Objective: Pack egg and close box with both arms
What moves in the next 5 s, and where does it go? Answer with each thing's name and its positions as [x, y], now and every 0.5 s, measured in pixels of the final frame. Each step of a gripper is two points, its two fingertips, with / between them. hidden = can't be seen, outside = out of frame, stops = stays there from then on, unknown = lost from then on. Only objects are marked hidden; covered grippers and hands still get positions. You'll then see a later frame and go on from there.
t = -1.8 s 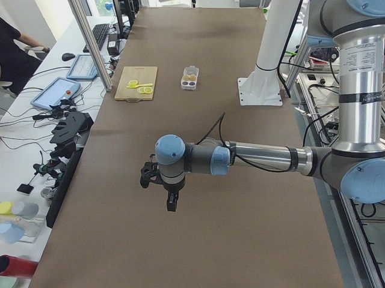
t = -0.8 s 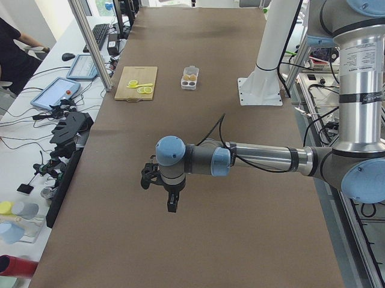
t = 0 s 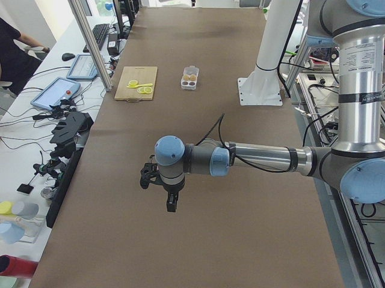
robot's left gripper: [174, 208]/[178, 186] [174, 208]/[177, 186] [173, 207]/[177, 186] [172, 206]/[176, 185] [171, 205]/[176, 184] [155, 182]/[161, 162] [150, 160]/[156, 143] [158, 159]/[162, 144] [166, 158]/[170, 144] [171, 159]/[174, 146] [174, 162]/[177, 149]

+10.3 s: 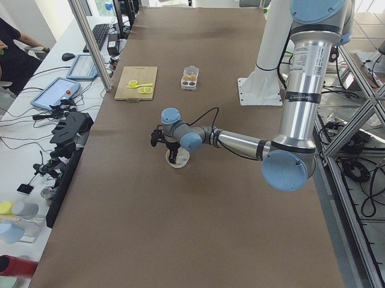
brown egg: [172, 158] [173, 147] [174, 136] [178, 121] [183, 100] [189, 79] [190, 81] [191, 82] [192, 82] [192, 83] hidden
robot's left gripper: [174, 163]/[176, 153] [179, 159]/[181, 150] [180, 148]/[181, 138] [170, 118]/[170, 108] [178, 94]/[176, 84] [191, 83]/[188, 74] [193, 81]/[190, 72] [191, 82]/[189, 73] [192, 83]/[190, 74] [193, 83]/[191, 72] [195, 81]/[192, 68]

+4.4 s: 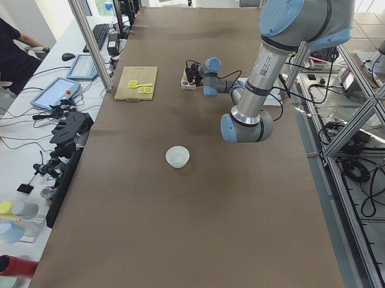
robot's left gripper: [193, 83]/[191, 73] [195, 81]/[192, 68] [192, 82]/[188, 69] [187, 83]/[184, 72] [185, 78]/[185, 78] stops
robot's right gripper: [191, 8]/[192, 6] [191, 8]/[191, 6] [190, 7]/[191, 6] [188, 6]/[188, 6] [184, 4]/[184, 5] [186, 14]/[187, 13] [186, 30]/[189, 30] [186, 43]/[188, 44] [189, 48]/[191, 51] [192, 53]/[193, 57] [193, 55]/[195, 60]

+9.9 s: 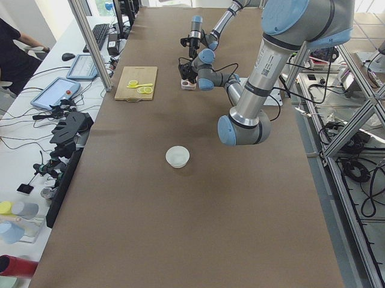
robot's left gripper: [186, 79]/[186, 79] [186, 79]/[186, 79] [186, 79]/[186, 79] [186, 79]/[186, 79] [186, 79]/[186, 79] [186, 78]/[186, 78] [186, 78]/[186, 78] [186, 78]/[186, 78] [185, 82]/[185, 82] [183, 86]/[183, 86] [182, 87]/[182, 87]

